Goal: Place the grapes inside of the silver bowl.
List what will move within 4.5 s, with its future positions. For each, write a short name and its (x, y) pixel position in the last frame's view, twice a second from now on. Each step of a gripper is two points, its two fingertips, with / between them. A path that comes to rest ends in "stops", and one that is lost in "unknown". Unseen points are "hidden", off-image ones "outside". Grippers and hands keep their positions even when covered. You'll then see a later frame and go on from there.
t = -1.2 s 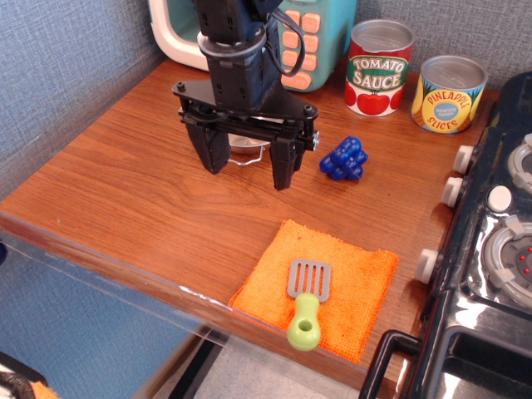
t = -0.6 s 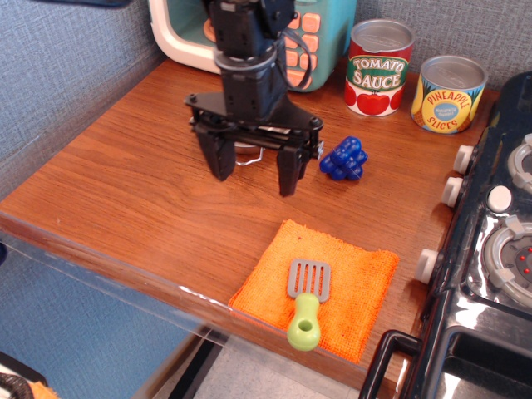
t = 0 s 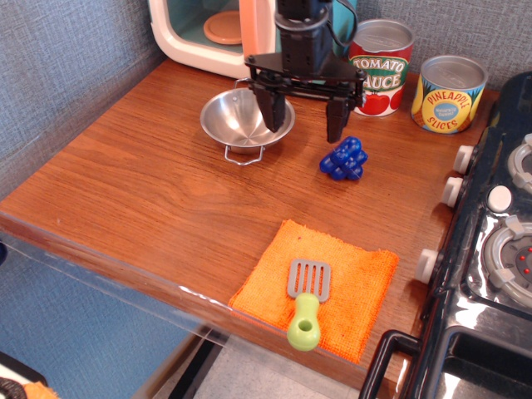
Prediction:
blue toy grapes: (344, 160) (345, 160) (347, 160) (347, 162) (336, 139) (297, 88) (236, 85) (236, 109) (236, 124) (236, 124)
black robot gripper: (275, 130)/(333, 141) (310, 142)/(368, 153) (321, 162)/(377, 175) (318, 171)/(369, 184) (310, 149)/(357, 160) (270, 98)/(319, 107) (211, 91)/(262, 97) (212, 102)/(267, 107) (220, 113)/(278, 119) (235, 123)/(296, 132)

